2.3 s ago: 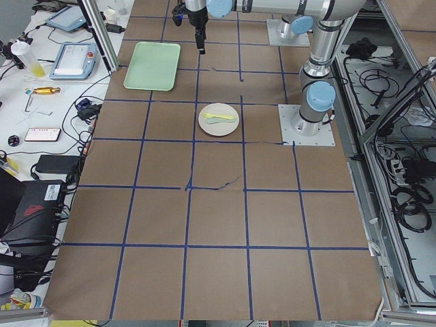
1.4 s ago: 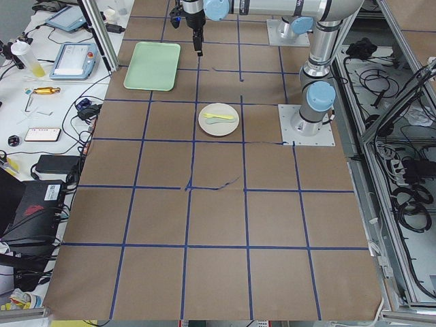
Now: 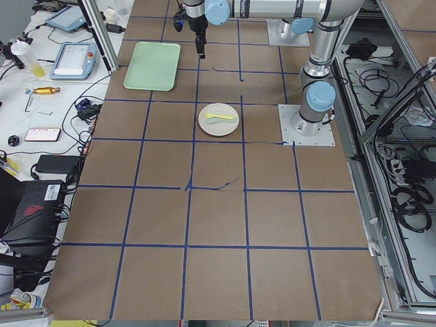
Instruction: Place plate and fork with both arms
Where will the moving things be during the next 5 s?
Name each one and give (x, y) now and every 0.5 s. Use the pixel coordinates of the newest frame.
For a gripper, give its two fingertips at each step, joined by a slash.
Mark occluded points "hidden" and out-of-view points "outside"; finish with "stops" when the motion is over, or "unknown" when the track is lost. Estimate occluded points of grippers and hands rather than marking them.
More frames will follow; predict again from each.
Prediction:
robot's left gripper: (203, 59)/(204, 45) (201, 60)/(202, 46) (196, 60)/(197, 47) (196, 60)/(197, 46) (196, 63)/(197, 50) (195, 80)/(194, 67) (204, 123)/(201, 108) (218, 135)/(216, 120) (225, 137)/(224, 122) (223, 142)/(223, 128) (222, 139)/(222, 134)
robot's right gripper: outside outside outside outside outside (206, 3)/outside (206, 5)/outside (207, 8)/outside stops

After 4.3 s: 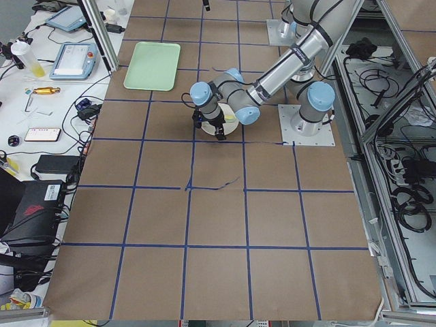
white round plate: (219, 119) (217, 118) (215, 118) (209, 112) (200, 102) (188, 91) (170, 79) (155, 69) (154, 67) stops
yellow plastic fork: (218, 117) (217, 117) (216, 117) (210, 112) (201, 101) (195, 94) hidden hidden hidden hidden hidden
pale green spoon: (219, 121) (217, 121) (216, 121) (210, 115) (201, 105) (195, 97) hidden hidden hidden hidden hidden
robot's left gripper: (224, 140)/(224, 125) (222, 142)/(222, 130) (220, 137)/(220, 135) (209, 128)/(209, 127) (205, 118)/(205, 117) (193, 106)/(193, 105) (176, 93)/(176, 92) (161, 84)/(161, 83) (154, 74)/(154, 73) (155, 75)/(155, 74) (158, 77)/(157, 77)

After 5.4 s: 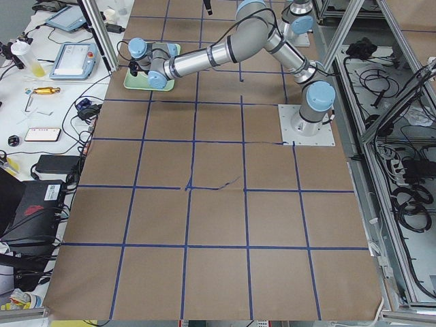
robot's left gripper: (158, 80)/(158, 79) (155, 80)/(155, 73) (159, 85)/(159, 69) (176, 94)/(177, 80) (182, 97)/(183, 82) (184, 97)/(186, 83) (187, 98)/(189, 85) (187, 99)/(189, 86) stops
robot's right gripper: (210, 15)/(209, 5) (210, 15)/(208, 5) (203, 16)/(203, 6) (190, 27)/(189, 18) (176, 38)/(176, 30) (169, 49)/(170, 43) (159, 54)/(160, 50) (156, 60)/(156, 57) (157, 64)/(157, 60) stops

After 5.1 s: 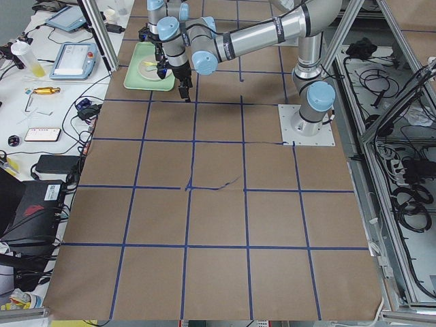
yellow plastic fork: (155, 65) (155, 65) (155, 65) (156, 64) (156, 62) (155, 58) (153, 54) (151, 44) (152, 44) (155, 46) (155, 48)
robot's right gripper: (159, 66)/(160, 62) (161, 66)/(161, 63) (161, 64)/(161, 60) (162, 66)/(163, 61) (163, 66)/(163, 62) (163, 64)/(163, 63) (162, 58)/(162, 57) (160, 47)/(160, 46) (163, 44)/(163, 44) (161, 48)/(161, 47) (162, 51)/(162, 50)

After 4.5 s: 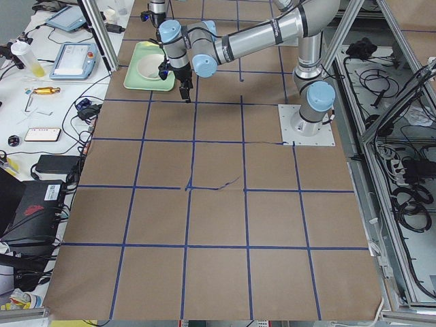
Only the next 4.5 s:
robot's left gripper: (189, 102)/(191, 89) (189, 103)/(191, 90) (188, 104)/(190, 91) (187, 103)/(189, 90) (192, 100)/(194, 87) (192, 88)/(192, 75) (194, 74)/(194, 61) (198, 65)/(197, 52) (199, 63)/(198, 50) (199, 54)/(200, 42)
robot's right gripper: (161, 48)/(161, 47) (162, 51)/(162, 51) (163, 51)/(164, 49) (170, 36)/(173, 30) (181, 13)/(183, 4) (191, 2)/outside outside outside stops

